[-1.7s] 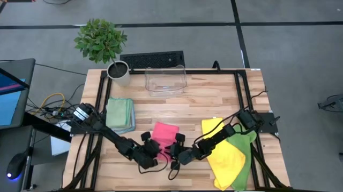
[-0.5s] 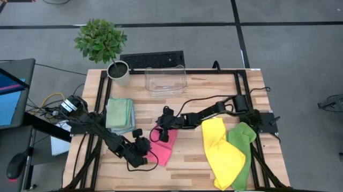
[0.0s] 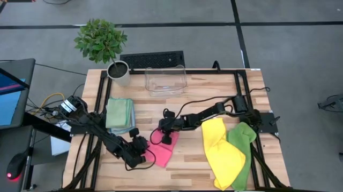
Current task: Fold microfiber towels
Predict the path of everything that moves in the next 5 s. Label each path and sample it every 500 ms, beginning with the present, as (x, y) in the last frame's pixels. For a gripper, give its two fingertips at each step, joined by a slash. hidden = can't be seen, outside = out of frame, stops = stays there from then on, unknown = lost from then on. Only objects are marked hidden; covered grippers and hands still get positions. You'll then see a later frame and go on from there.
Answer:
pink towel: (161, 148) (158, 152) (156, 155) (156, 155) (157, 155) stops
robot's left gripper: (148, 141)/(149, 146) (148, 142)/(149, 146) (147, 146)/(148, 150) (142, 159)/(143, 161) (145, 164)/(146, 164) (150, 165)/(150, 165) (151, 164)/(151, 165) (152, 163)/(152, 163) (152, 162)/(153, 162) (149, 169)/(149, 169) (150, 152)/(150, 153)
robot's right gripper: (158, 130)/(158, 129) (152, 137)/(152, 137) (152, 145)/(152, 144) (151, 144)/(151, 144) (150, 146)/(150, 146) (149, 150)/(149, 149) (149, 155)/(150, 154) (150, 161)/(150, 159) (149, 167)/(148, 160) (155, 157)/(155, 152) (158, 156)/(159, 153)

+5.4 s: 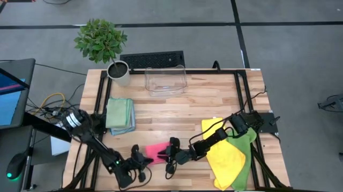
robot's left gripper: (154, 159)/(154, 160) (152, 160)/(152, 161) (152, 159)/(152, 160) (152, 161)/(152, 162) (151, 148)/(152, 148) (151, 149)/(151, 150) (153, 154)/(154, 155) (154, 162)/(154, 162) (151, 159)/(151, 159) (146, 158)/(148, 160) (139, 155)/(147, 155)
robot's right gripper: (158, 156)/(159, 153) (159, 157)/(160, 154) (152, 152)/(153, 148) (153, 152)/(154, 149) (154, 153)/(154, 149) (153, 156)/(153, 153) (156, 158)/(157, 155) (156, 157)/(157, 154) (155, 156)/(156, 153) (168, 154)/(169, 147) (172, 155)/(174, 148)

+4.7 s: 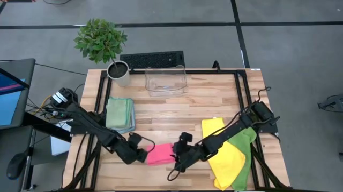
pink towel: (160, 154) (163, 155) (166, 155) (168, 155) (169, 156) (164, 158) (142, 149) (125, 136) (124, 125) (128, 121) (129, 117)
robot's left gripper: (142, 155)/(146, 157) (148, 154)/(155, 155) (150, 158)/(156, 157) (155, 160)/(162, 158) (160, 157)/(161, 157) (157, 162)/(157, 162) (135, 146)/(135, 146) (121, 135)/(121, 135) (120, 125)/(120, 125) (124, 114)/(124, 114) (122, 116)/(122, 116)
robot's right gripper: (170, 155)/(172, 147) (174, 155)/(175, 148) (175, 157)/(177, 150) (175, 156)/(177, 150) (176, 158)/(178, 152) (181, 157)/(182, 152) (181, 156)/(182, 152) (180, 153)/(181, 150) (180, 154)/(181, 150) (180, 152)/(181, 148) (180, 149)/(181, 146)

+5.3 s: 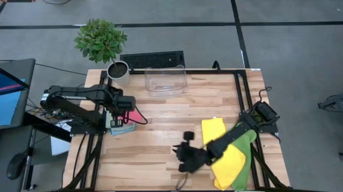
pink towel: (130, 114) (129, 116) (129, 118) (129, 118) (129, 118) (128, 119) (125, 123) (117, 127) (117, 119) (119, 111) (120, 107)
robot's left gripper: (121, 112)/(121, 112) (120, 115)/(120, 115) (121, 114)/(121, 114) (121, 114)/(121, 114) (121, 113)/(121, 113) (122, 111)/(122, 111) (118, 121)/(118, 121) (110, 121)/(110, 123) (112, 112)/(113, 113) (113, 110)/(114, 111) (113, 109)/(114, 110)
robot's right gripper: (173, 148)/(174, 144) (147, 126)/(147, 117) (136, 122)/(135, 110) (128, 117)/(128, 106) (128, 114)/(127, 107) (126, 111)/(126, 110) (122, 118)/(122, 117) (112, 121)/(112, 121) (116, 106)/(116, 105) (119, 98)/(119, 98) (122, 95)/(122, 95)

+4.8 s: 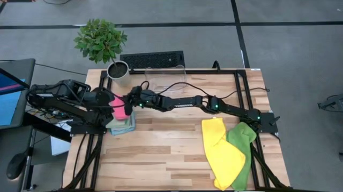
robot's left gripper: (113, 110)/(114, 111) (115, 107)/(116, 109) (111, 115)/(113, 116) (113, 112)/(119, 114) (114, 109)/(122, 111) (116, 109)/(124, 111) (117, 109)/(125, 112) (113, 104)/(121, 109) (115, 109)/(122, 115) stops
robot's right gripper: (119, 97)/(119, 96) (122, 99)/(125, 96) (124, 102)/(128, 97) (124, 103)/(128, 98) (124, 104)/(128, 98) (125, 104)/(129, 98) (125, 105)/(128, 99) (128, 98)/(131, 90) (122, 119)/(121, 109) (122, 119)/(122, 110) (122, 123)/(122, 113)

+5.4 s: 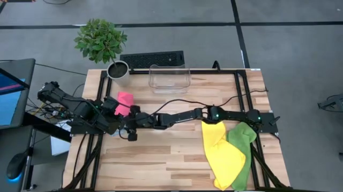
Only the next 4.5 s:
pink towel: (124, 105) (126, 106) (134, 110) (142, 115) (146, 118) (145, 118) (145, 118) (145, 118) (144, 118) (139, 119)
light green folded towel: (119, 113) (120, 114) (127, 117) (134, 121) (138, 124) stops
light blue folded towel: (122, 118) (123, 119) (129, 123) (136, 127) (139, 129) stops
robot's left gripper: (116, 110)/(123, 115) (116, 109)/(123, 114) (119, 116)/(127, 122) (121, 114)/(128, 121) (120, 114)/(127, 120) (120, 112)/(126, 119) (120, 108)/(126, 115) stops
robot's right gripper: (120, 127)/(121, 119) (130, 125)/(130, 124) (138, 132)/(138, 131) (148, 143)/(149, 141) (143, 137)/(144, 130) (168, 120)/(170, 112) (158, 108)/(162, 103) (152, 112)/(156, 108) (145, 114)/(148, 109) (142, 113)/(142, 112)

